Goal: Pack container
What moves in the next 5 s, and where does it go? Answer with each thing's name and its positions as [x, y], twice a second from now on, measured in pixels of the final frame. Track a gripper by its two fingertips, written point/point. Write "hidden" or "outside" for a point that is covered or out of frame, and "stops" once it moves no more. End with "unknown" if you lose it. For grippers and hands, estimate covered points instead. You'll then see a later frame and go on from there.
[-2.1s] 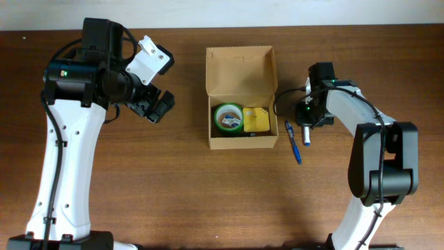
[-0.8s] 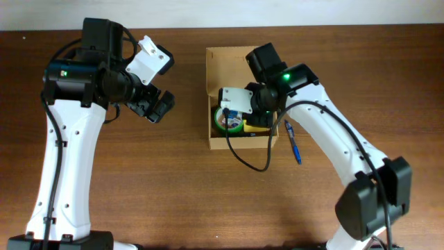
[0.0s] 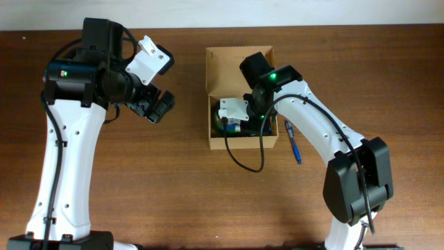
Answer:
blue ballpoint pen: [293, 142] [293, 142] [293, 142] [293, 142] [293, 142] [293, 142] [293, 142] [293, 141] [295, 142] [281, 136] [263, 129]
robot's right gripper: [243, 134]/[243, 123] [239, 122]/[242, 110] [299, 90]/[308, 85] [290, 128]/[299, 126] [282, 130]/[292, 128] [284, 126]/[293, 124] [291, 129]/[300, 128] [291, 135]/[301, 135] [292, 144]/[296, 144] [299, 112]/[300, 112] [245, 94]/[246, 94]

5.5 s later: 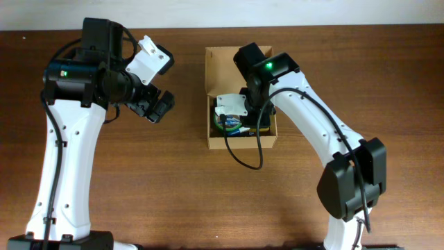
cardboard box with hinged lid: [241, 98] [241, 98] [242, 98] [242, 98] [242, 98] [242, 98] [242, 98] [242, 99] [242, 103] [243, 114] [244, 121]
robot's left gripper: [143, 82]/[173, 105] [143, 82]/[173, 105] [143, 82]/[173, 105] [143, 82]/[173, 105] [143, 81]/[174, 104] [166, 64]/[172, 69] [182, 53]/[182, 53] [210, 65]/[210, 65] [217, 58]/[217, 58] [222, 72]/[222, 72] [225, 108]/[225, 108]
robot's right gripper: [245, 124]/[245, 123] [246, 129]/[246, 128] [250, 134]/[250, 129] [246, 116]/[246, 116] [269, 66]/[269, 66] [299, 50]/[299, 50] [291, 52]/[291, 52] [273, 70]/[273, 70] [268, 68]/[268, 68] [275, 85]/[275, 85] [285, 102]/[285, 102]

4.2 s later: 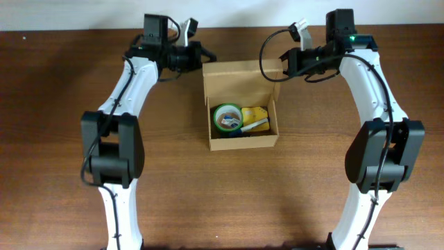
cardboard box with hinged lid: [242, 105] [244, 121] [243, 121] [243, 122] [241, 122] stops
robot's left gripper: [216, 59]/[216, 59] [221, 82]/[221, 82] [219, 119]/[219, 119] [221, 127]/[221, 127] [192, 93]/[192, 93] [191, 93]/[191, 93] [179, 110]/[179, 110] [159, 137]/[167, 141] [143, 130]/[184, 148] [113, 155]/[160, 172] [129, 173]/[167, 183]
robot's right gripper: [271, 66]/[271, 66] [283, 89]/[283, 89] [273, 111]/[273, 111] [267, 129]/[267, 129] [296, 116]/[296, 116] [278, 133]/[278, 133] [290, 130]/[290, 130] [315, 171]/[338, 169] [308, 176]/[347, 174] stops

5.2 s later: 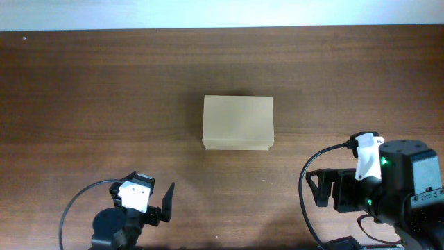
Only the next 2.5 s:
robot's left gripper: [137, 173]/[172, 184] [152, 175]/[184, 189] stops
robot's right gripper: [308, 176]/[347, 174] [308, 176]/[347, 174] [310, 164]/[350, 160] [283, 185]/[315, 172] [278, 193]/[308, 179] [278, 193]/[308, 179]

